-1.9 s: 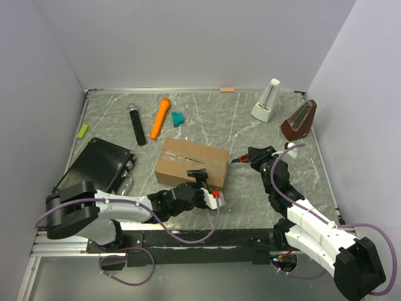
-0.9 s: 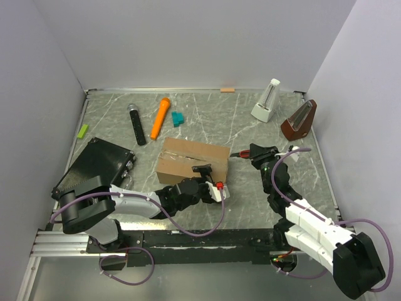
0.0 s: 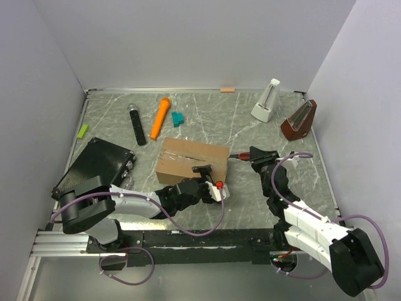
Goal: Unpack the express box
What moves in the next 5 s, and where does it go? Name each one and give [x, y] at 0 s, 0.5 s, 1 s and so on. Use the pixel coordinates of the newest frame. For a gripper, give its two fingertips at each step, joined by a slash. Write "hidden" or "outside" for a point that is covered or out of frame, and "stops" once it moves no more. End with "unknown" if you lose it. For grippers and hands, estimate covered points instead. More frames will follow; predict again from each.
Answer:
brown cardboard box: [192, 162] [191, 162] [190, 162] [192, 162] [193, 162] [195, 161] [196, 160] [198, 159] stops
red utility knife: [249, 156] [248, 157] [247, 157] [247, 158] [249, 158] [250, 159] [251, 160] [252, 161] stops
robot's left gripper: [211, 166]/[218, 186] [211, 166]/[218, 186] [211, 168]/[218, 187] [213, 167]/[220, 186] [214, 166]/[222, 185] [215, 166]/[223, 184] [216, 166]/[224, 184] [217, 166]/[225, 184] [219, 164]/[226, 182] stops
robot's right gripper: [252, 147]/[254, 149] [252, 146]/[254, 149] [250, 148]/[251, 150] [250, 149]/[252, 152] [251, 150]/[253, 152] [252, 150]/[253, 153] [253, 152]/[254, 154] [254, 155]/[255, 157] [255, 157]/[257, 159] stops

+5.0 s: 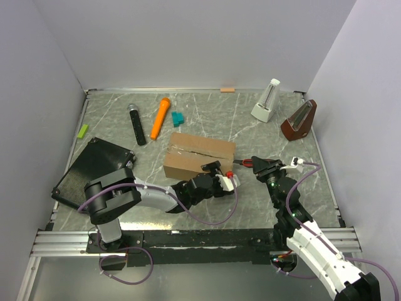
brown cardboard box: [199, 157] [199, 156] [198, 155] [196, 151] [195, 148] stops
red utility knife: [253, 163] [252, 163] [252, 162] [250, 169] [250, 174] [246, 171] [228, 175] [220, 183] [216, 184] stops
robot's left gripper: [218, 162]/[226, 179] [217, 161]/[226, 178] [216, 159]/[226, 176] [213, 156]/[224, 171] [201, 147]/[215, 162] [199, 147]/[216, 164] [198, 156]/[206, 177] [210, 186]/[207, 202] [212, 185]/[210, 196] [212, 193]/[211, 198] [212, 194]/[212, 196]
robot's right gripper: [252, 158]/[254, 160] [250, 160]/[253, 161] [249, 163]/[251, 164] [245, 168]/[248, 169] [245, 178]/[247, 179] [245, 173]/[248, 173] [224, 183]/[226, 182] [220, 188]/[221, 185] [211, 192]/[212, 189] [210, 191]/[211, 188] [209, 192]/[210, 186]

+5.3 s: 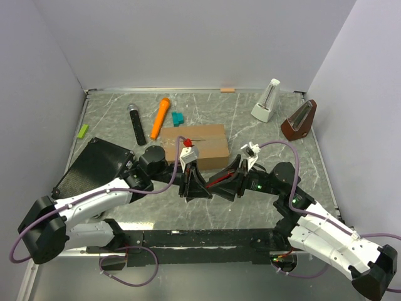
brown cardboard box: [195, 148] [195, 148] [195, 148] [195, 148] [195, 148] [195, 148] [195, 148] [193, 149] [186, 151] [188, 153] [191, 154]
red utility knife: [214, 183] [214, 183] [217, 177] [216, 176] [214, 177] [223, 169] [232, 160] [234, 156] [223, 163] [232, 159] [245, 154]
robot's left gripper: [213, 193]/[212, 196] [217, 190]/[216, 193] [218, 188]/[217, 191] [218, 186]/[217, 189] [217, 186]/[216, 188] [191, 155]/[202, 170] [155, 149]/[176, 148] [143, 150]/[163, 145] [151, 147]/[170, 145] [157, 147]/[175, 146] [160, 137]/[179, 145]
robot's right gripper: [207, 188]/[209, 179] [206, 174]/[207, 170] [204, 175]/[207, 167] [205, 176]/[207, 170] [204, 171]/[206, 168] [233, 147]/[236, 148] [248, 143]/[251, 144] [235, 145]/[238, 146] [218, 151]/[221, 150] [225, 159]/[228, 159] [248, 143]/[251, 144]

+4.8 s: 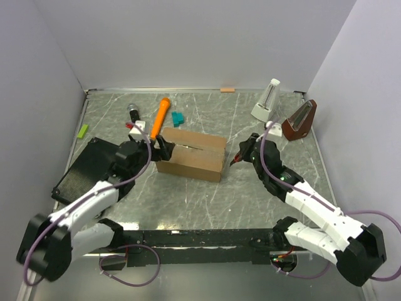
red utility knife: [242, 154] [246, 151] [246, 148] [246, 149] [245, 149] [245, 150] [244, 150] [244, 150] [242, 151] [242, 155] [250, 156]
robot's left gripper: [156, 142]/[174, 144] [183, 151]/[199, 169] [187, 156]/[200, 175] [187, 156]/[200, 175] [187, 157]/[200, 175] [187, 157]/[200, 175] [188, 157]/[201, 176] [188, 157]/[201, 176] [188, 158]/[201, 176] [192, 155]/[207, 171] [194, 153]/[209, 168]
robot's right gripper: [242, 143]/[245, 144] [249, 143]/[252, 145] [250, 138]/[252, 140] [251, 138]/[253, 140] [251, 139]/[253, 141] [250, 141]/[252, 143] [249, 140]/[251, 142] [249, 140]/[250, 142] [245, 141]/[247, 143] [244, 145]/[246, 147] [247, 149]/[249, 150]

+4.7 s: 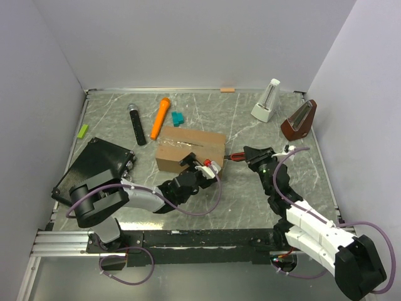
brown cardboard box: [190, 151] [198, 151] [202, 150] stops
red utility knife: [243, 156] [255, 156] [261, 154] [223, 169] [210, 177] [201, 174] [176, 158] [157, 155] [157, 155] [162, 156] [162, 156]
robot's left gripper: [194, 154]/[209, 169] [190, 150]/[207, 165] [186, 154]/[204, 170] [198, 166]/[204, 185] [211, 175]/[213, 190] [210, 179]/[210, 181] [175, 160]/[177, 161] [146, 160]/[149, 159] [148, 157]/[156, 155] [152, 144]/[159, 142] [178, 173]/[180, 172]
robot's right gripper: [245, 147]/[247, 149] [256, 148]/[258, 150] [263, 143]/[266, 145] [218, 157]/[219, 155] [201, 168]/[202, 166] [195, 169]/[198, 162] [212, 143]/[226, 140] [222, 149]/[238, 149] [221, 152]/[239, 152] [227, 136]/[244, 138] [219, 121]/[233, 122]

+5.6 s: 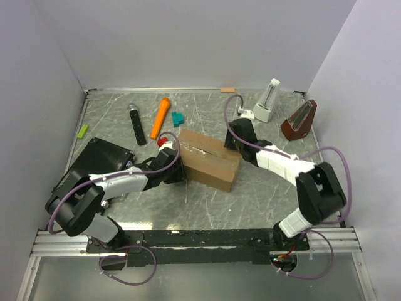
robot's left gripper: [177, 177]/[186, 176] [172, 168]/[182, 167] [175, 156]/[185, 155] [170, 158]/[180, 157] [176, 156]/[188, 158] [176, 162]/[191, 166] [177, 162]/[196, 167] [178, 162]/[198, 167] [156, 161]/[173, 158] [160, 165]/[177, 163] [161, 164]/[178, 163]
robot's right gripper: [226, 140]/[234, 141] [227, 163]/[237, 164] [227, 167]/[242, 168] [211, 156]/[222, 154] [208, 157]/[216, 156] [211, 158]/[215, 157] [208, 158]/[214, 157] [204, 155]/[210, 155] [205, 155]/[210, 155] [202, 156]/[208, 155] [200, 155]/[206, 154]

